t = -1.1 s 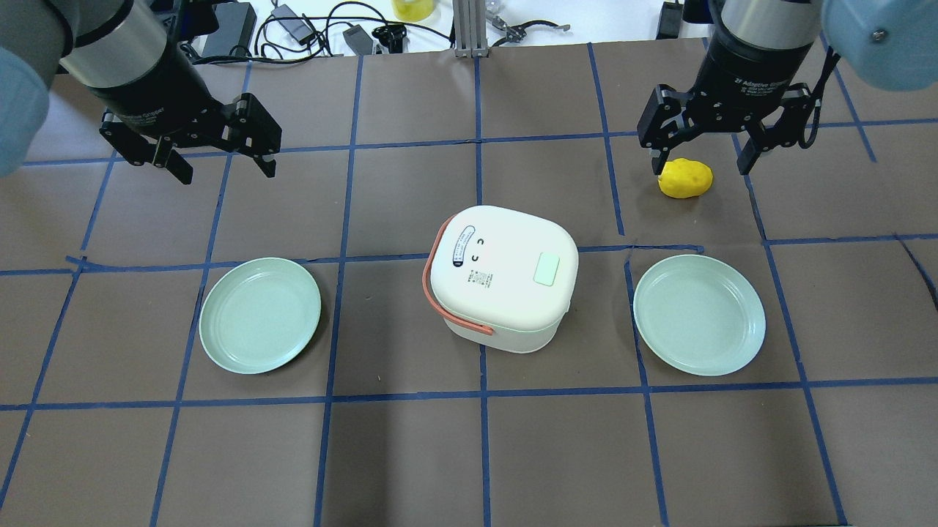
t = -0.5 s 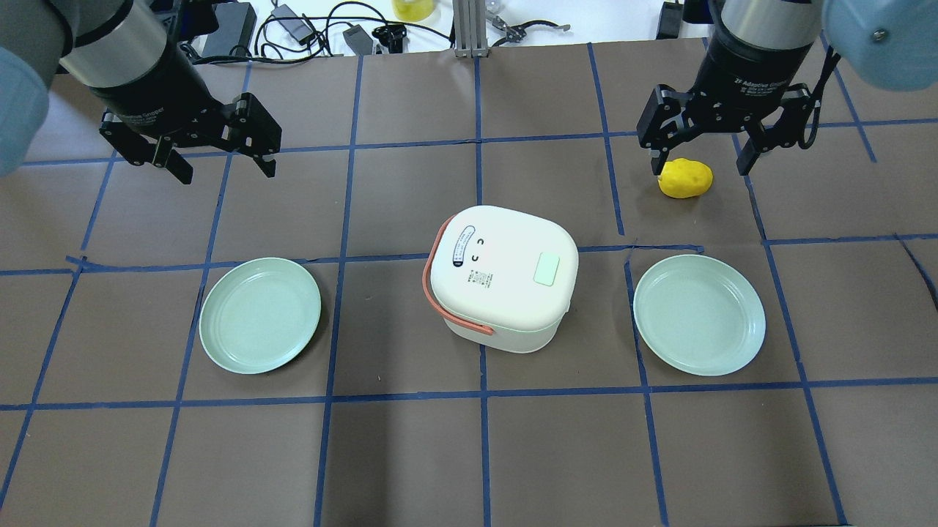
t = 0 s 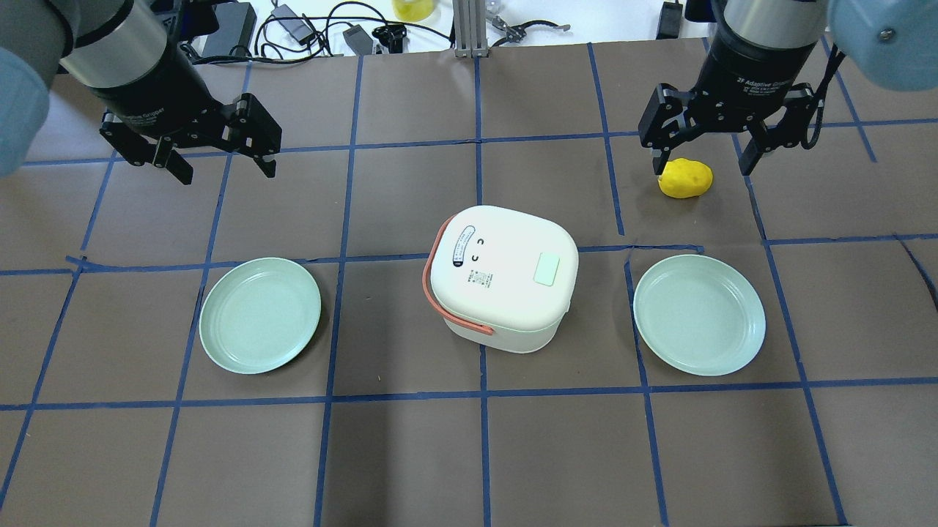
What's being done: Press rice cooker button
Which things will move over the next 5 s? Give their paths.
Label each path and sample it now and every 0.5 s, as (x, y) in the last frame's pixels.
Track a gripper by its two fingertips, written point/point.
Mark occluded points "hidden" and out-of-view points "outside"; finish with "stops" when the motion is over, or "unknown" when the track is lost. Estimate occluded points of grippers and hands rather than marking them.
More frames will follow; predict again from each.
white rice cooker lid: (504, 266) (504, 266) (504, 266) (504, 266) (504, 266) (504, 266) (504, 266) (496, 259) (475, 242) (454, 224) (441, 214)
robot's right gripper: (661, 168)/(741, 169) (660, 165)/(738, 166) (645, 178)/(681, 183) (601, 219)/(601, 219) (568, 252)/(568, 252) (554, 265)/(554, 265) (548, 268)/(548, 268) (547, 269)/(547, 269) (546, 248)/(547, 248) (539, 172)/(588, 181) (592, 125)/(669, 135)

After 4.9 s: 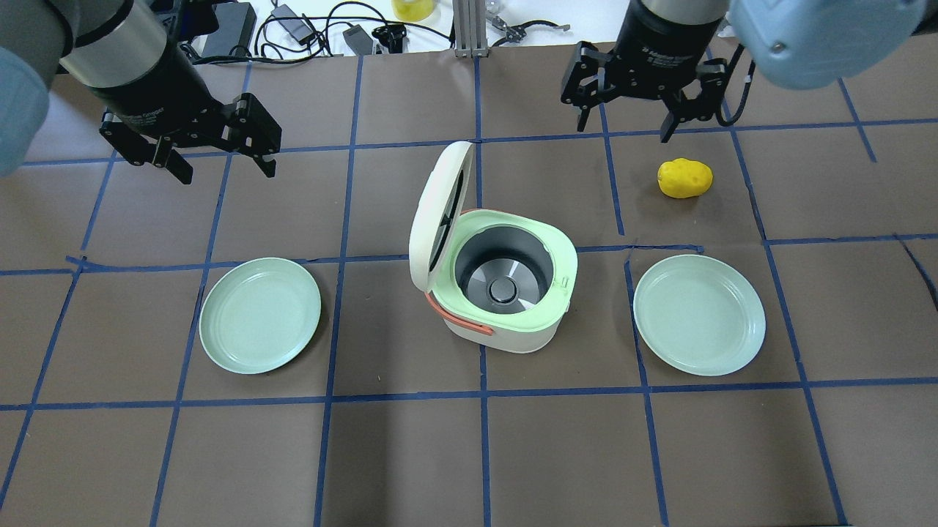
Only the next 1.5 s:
robot's right gripper: (582, 127)/(658, 138) (675, 128)/(756, 131) (698, 136)/(780, 141) (689, 140)/(771, 148)

